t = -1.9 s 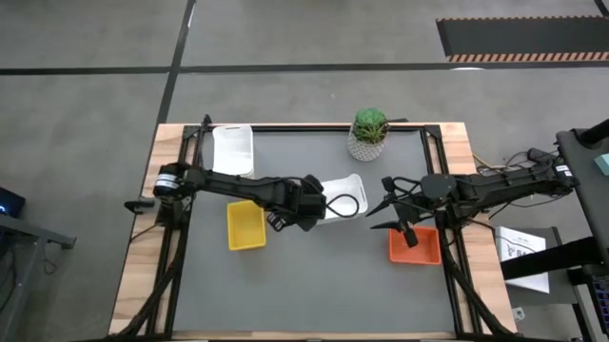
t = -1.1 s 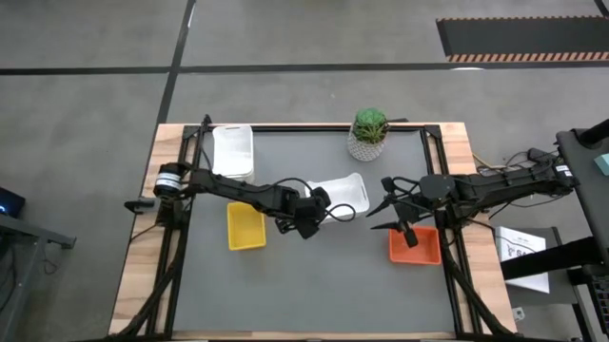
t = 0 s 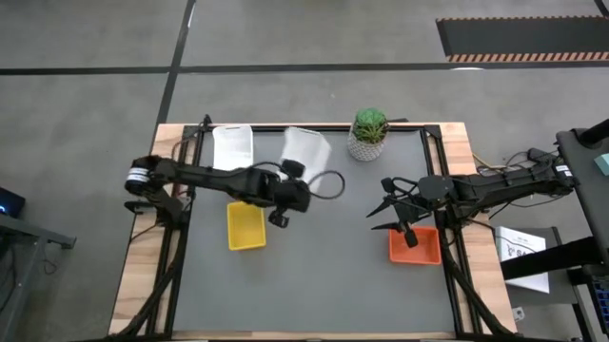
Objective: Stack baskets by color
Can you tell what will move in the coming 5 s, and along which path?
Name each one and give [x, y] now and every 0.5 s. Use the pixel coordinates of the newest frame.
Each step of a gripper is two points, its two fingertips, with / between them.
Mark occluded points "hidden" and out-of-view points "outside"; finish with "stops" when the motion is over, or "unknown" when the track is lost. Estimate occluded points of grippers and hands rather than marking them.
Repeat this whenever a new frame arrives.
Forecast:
white basket: [304, 159] [250, 136] [243, 139] [235, 142] [230, 145] stops
robot's left gripper: [301, 193]/[301, 193] [259, 170]/[259, 170] [241, 157]/[241, 157] [234, 163]/[234, 163] [238, 168]/[238, 168] [238, 168]/[238, 168] [238, 168]/[238, 168] [237, 167]/[237, 173] [259, 161]/[260, 164] [261, 162]/[261, 162] [280, 160]/[280, 161]

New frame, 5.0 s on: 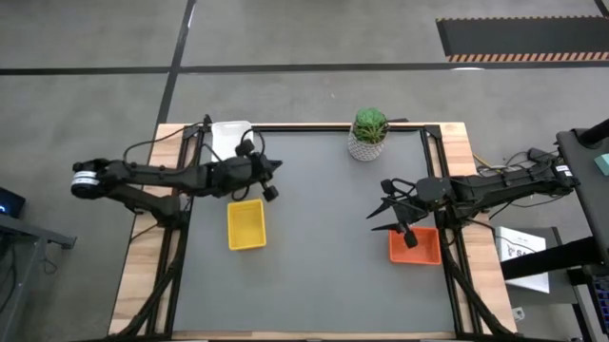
robot's left gripper: [280, 160]/[280, 161] [276, 175]/[276, 175] [261, 165]/[261, 165] [256, 166]/[256, 166] [251, 165]/[251, 165] [244, 164]/[244, 164] [262, 168]/[262, 168] [277, 183]/[277, 183] [278, 184]/[278, 184] [278, 183]/[278, 183] [267, 199]/[267, 199]
robot's right gripper: [371, 229]/[367, 219] [371, 229]/[367, 219] [371, 229]/[367, 219] [371, 229]/[367, 219] [371, 229]/[367, 219] [371, 229]/[367, 219] [371, 229]/[367, 219] [371, 229]/[367, 219] [371, 229]/[367, 219] [371, 229]/[367, 219] [366, 215]/[364, 207]

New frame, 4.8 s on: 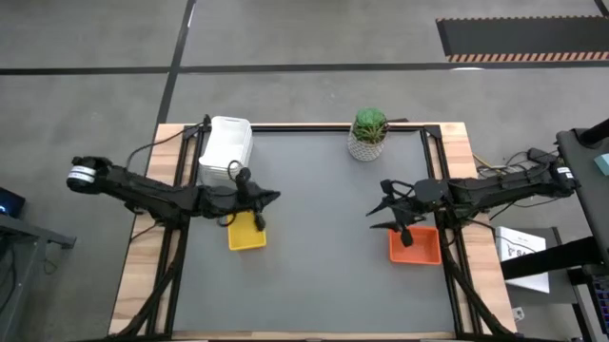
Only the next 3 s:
robot's left gripper: [280, 191]/[280, 191] [249, 194]/[249, 194] [242, 192]/[242, 192] [244, 193]/[245, 193] [246, 195]/[246, 195] stops
robot's right gripper: [370, 228]/[366, 218] [371, 199]/[371, 194] [388, 194]/[389, 192] [389, 201]/[388, 198] stops

